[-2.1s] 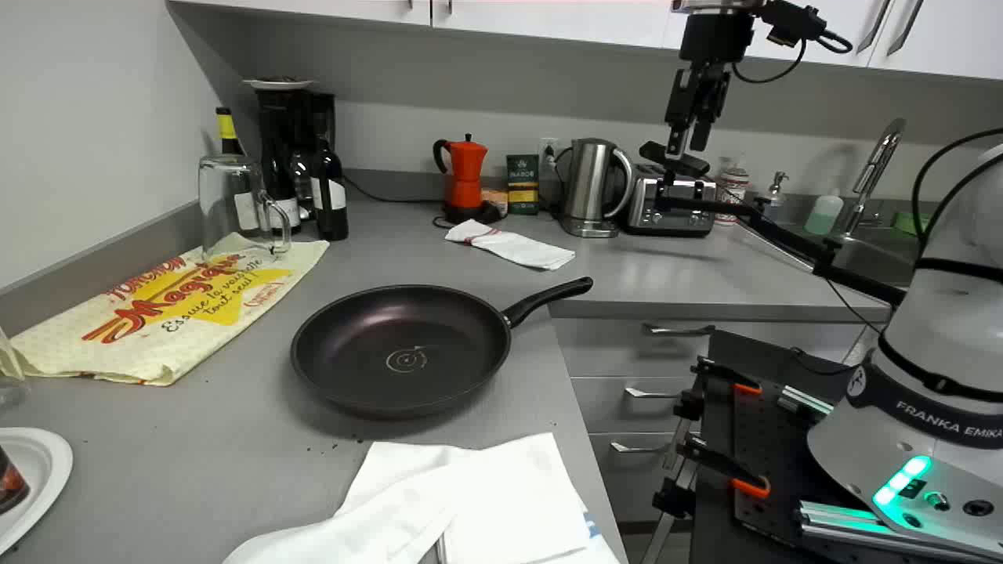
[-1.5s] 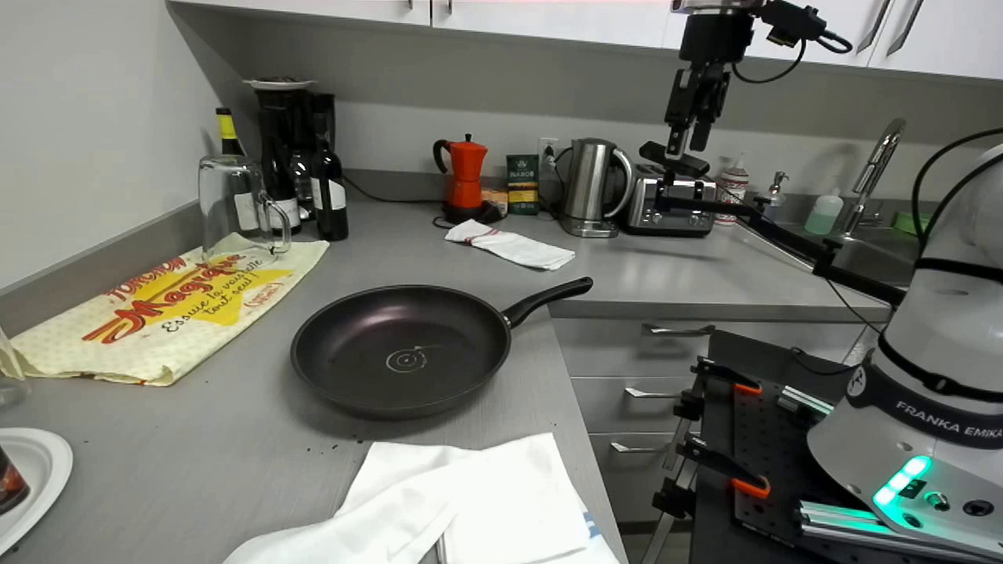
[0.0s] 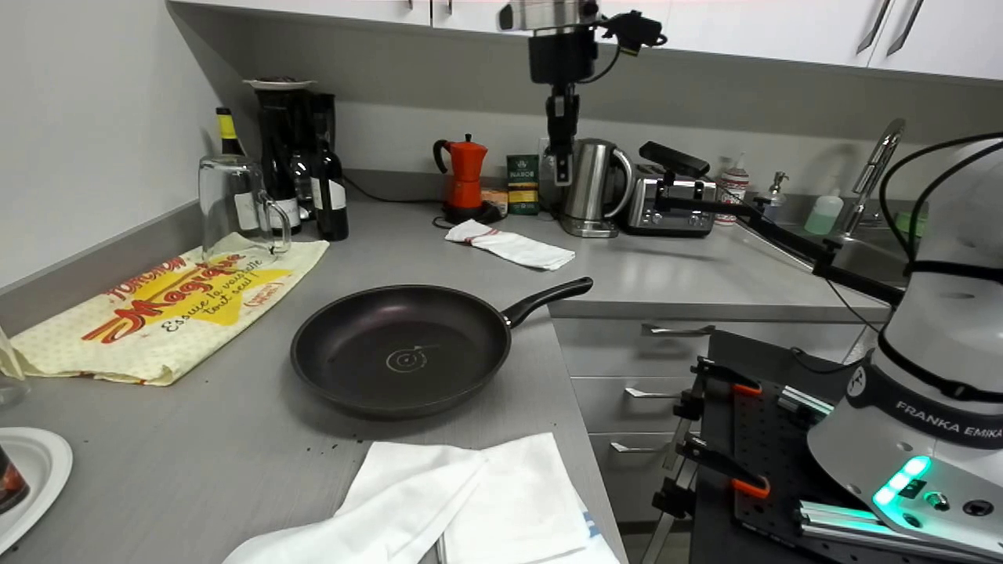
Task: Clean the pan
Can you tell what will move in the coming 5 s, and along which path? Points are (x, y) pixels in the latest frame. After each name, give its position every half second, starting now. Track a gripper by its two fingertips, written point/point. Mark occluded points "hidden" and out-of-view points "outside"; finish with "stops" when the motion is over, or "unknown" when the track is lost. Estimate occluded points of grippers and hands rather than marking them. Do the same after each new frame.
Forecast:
white towel with blue stripes: (360, 526) (360, 526) (360, 526) (360, 526) (360, 526) (360, 526) (357, 526) (350, 525) (334, 519) (289, 505) (263, 412)
gripper: (566, 162)/(563, 183) (488, 215)/(496, 248) (424, 262)/(445, 298) (366, 315)/(399, 352) (317, 350)/(362, 392) (321, 415)/(375, 458) (345, 468)/(399, 509) (348, 476)/(391, 510) (358, 487)/(371, 498) (338, 467)/(342, 470) (308, 374)/(311, 378)

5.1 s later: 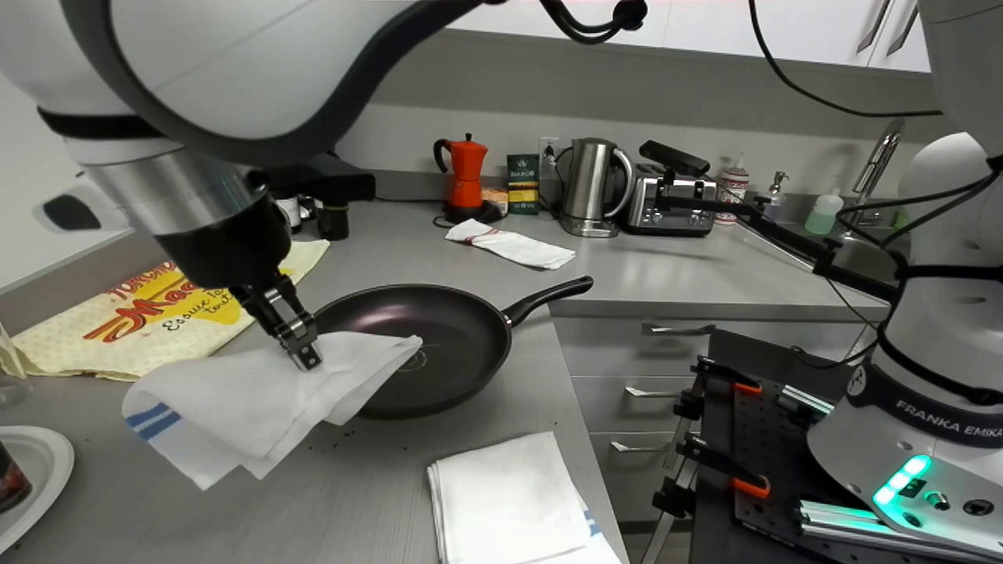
white towel with blue stripes: (260, 399) (290, 395) (319, 390) (342, 385) (354, 379) (366, 373) (378, 359) (392, 331) (389, 321) (343, 362) (297, 402)
gripper: (309, 362)/(311, 365) (336, 313)/(338, 316) (360, 334)/(362, 336) (374, 370)/(376, 373) (372, 373)/(374, 375) (381, 372)/(382, 374) (390, 375)/(391, 377) (406, 334)/(406, 336) (415, 302)/(415, 304) (363, 265)/(363, 267) (313, 306)/(313, 309)

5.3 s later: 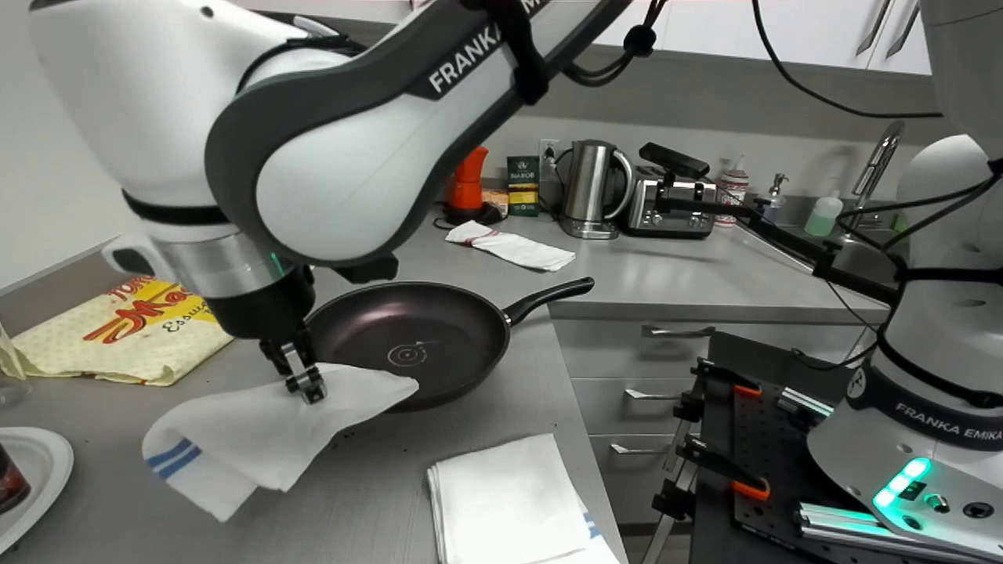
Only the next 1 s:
white towel with blue stripes: (266, 429) (277, 471) (288, 512)
gripper: (313, 389)/(315, 393) (334, 486)/(337, 490) (334, 479)/(341, 487)

